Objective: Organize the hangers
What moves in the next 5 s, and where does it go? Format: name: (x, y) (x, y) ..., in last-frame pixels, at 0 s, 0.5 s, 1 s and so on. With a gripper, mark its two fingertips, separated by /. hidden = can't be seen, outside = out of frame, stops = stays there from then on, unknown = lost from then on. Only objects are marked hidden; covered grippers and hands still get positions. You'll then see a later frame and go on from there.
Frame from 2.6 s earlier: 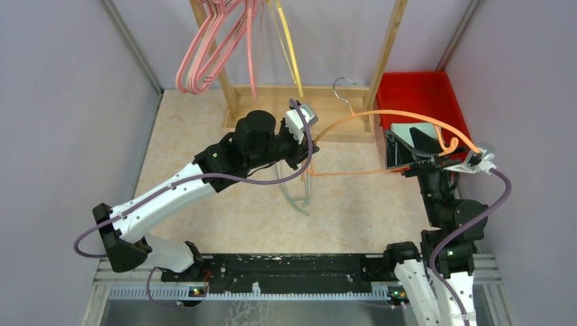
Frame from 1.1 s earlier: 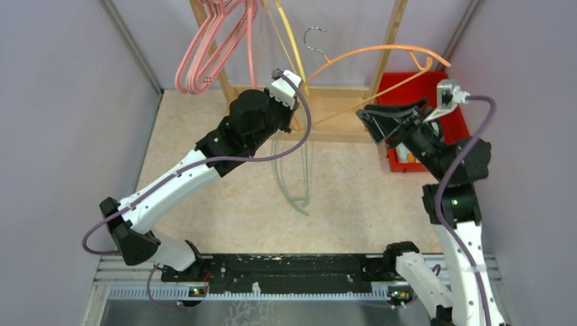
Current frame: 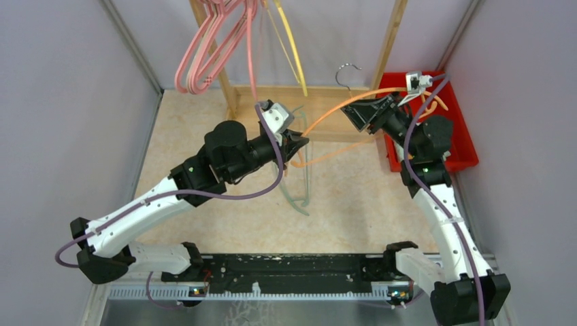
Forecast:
orange hanger: (362, 120) (358, 112) (346, 71) (330, 51) (312, 50) (315, 41) (313, 43) (310, 44) (302, 39) (317, 40) (331, 41)
yellow hanger: (288, 43) (288, 43) (288, 43) (288, 43) (288, 43) (288, 43) (284, 43) (282, 43) (280, 43) (275, 42) (270, 41)
robot's left gripper: (308, 138)/(308, 138) (314, 132)/(314, 133) (294, 100)/(294, 100) (284, 86)/(285, 86) (284, 83)/(285, 83) (282, 82)/(283, 82) (282, 71)/(283, 72) (275, 73)/(275, 74) (267, 72)/(267, 72) (286, 72)/(286, 72) (302, 80)/(303, 80)
robot's right gripper: (341, 104)/(347, 101) (345, 132)/(354, 119) (368, 140)/(386, 129) (369, 136)/(389, 130) (366, 135)/(386, 130) (364, 136)/(383, 130) (362, 135)/(381, 129) (357, 131)/(375, 126) (350, 124)/(365, 119) stops

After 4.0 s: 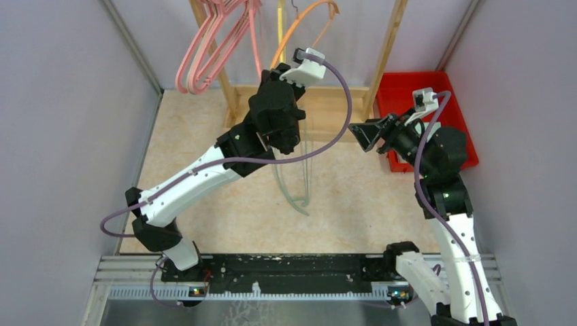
orange hanger: (302, 39) (316, 40) (331, 41) (337, 37) (322, 20) (321, 20) (296, 21) (276, 27) (275, 35) (280, 43) (284, 45)
yellow hanger: (280, 43) (275, 42) (270, 41) (266, 40) (262, 39) (262, 39) (258, 39) (253, 39) (249, 39) (256, 42) (265, 44)
single pink hanger: (257, 45) (254, 43) (252, 42) (249, 40) (248, 40) (245, 40) (243, 40) (239, 40) (235, 40) (244, 44) (255, 45)
robot's left gripper: (267, 72)/(267, 72) (285, 71)/(285, 71) (302, 80)/(303, 81) (301, 67)/(301, 67) (289, 48)/(289, 49) (287, 51)/(287, 51) (264, 52)/(264, 52) (250, 63)/(267, 68) (243, 86)/(267, 94) (260, 128)/(281, 138) (265, 152)/(284, 161)
robot's right gripper: (350, 124)/(366, 119) (348, 122)/(363, 118) (350, 124)/(365, 119) (349, 122)/(364, 118) (345, 119)/(360, 117) (346, 117)/(361, 115) (346, 117)/(360, 115) (343, 120)/(362, 117) (334, 135)/(352, 136) (315, 154)/(328, 155) (296, 171)/(308, 169)

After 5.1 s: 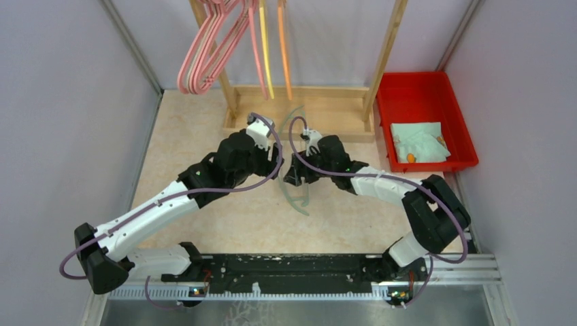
orange hanger: (285, 45) (286, 44) (288, 44) (290, 43) (287, 45) (284, 46) (280, 46) (275, 45) stops
pale green hanger: (290, 160) (294, 162) (298, 163) (307, 160) (323, 141) (339, 121) (347, 100) (344, 66) (346, 40) (348, 30) (359, 34)
single pink hanger: (258, 45) (259, 45) (261, 45) (262, 45) (263, 45) (263, 46) (261, 46) (256, 45) (251, 44) (246, 43) (245, 43)
bunch of pink hangers: (212, 43) (216, 44) (221, 44) stops
robot's left gripper: (263, 151)/(283, 160) (253, 153)/(273, 161) (250, 156)/(271, 163) (250, 155)/(270, 163) (251, 156)/(271, 163) (253, 155)/(273, 163) (258, 156)/(277, 164) stops
robot's right gripper: (285, 178)/(298, 173) (274, 176)/(285, 172) (273, 182)/(277, 180) (294, 174)/(295, 174) (321, 155)/(321, 155) (335, 118)/(336, 118) (339, 129)/(339, 128) (332, 79)/(332, 79) (340, 33)/(340, 33) (343, 19)/(343, 20) (356, 28)/(355, 30)

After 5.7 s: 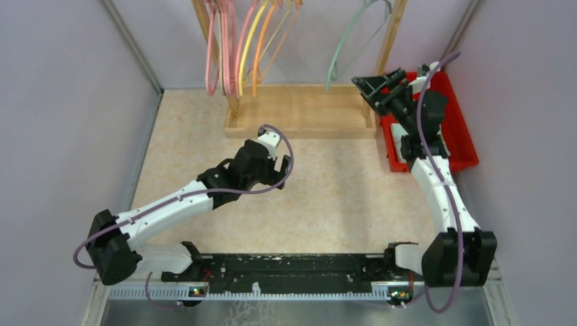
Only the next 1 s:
robot's left gripper: (263, 162)/(287, 172) (273, 168)/(295, 180) unknown
robot's right gripper: (354, 78)/(363, 91) (357, 137)/(377, 146) unknown

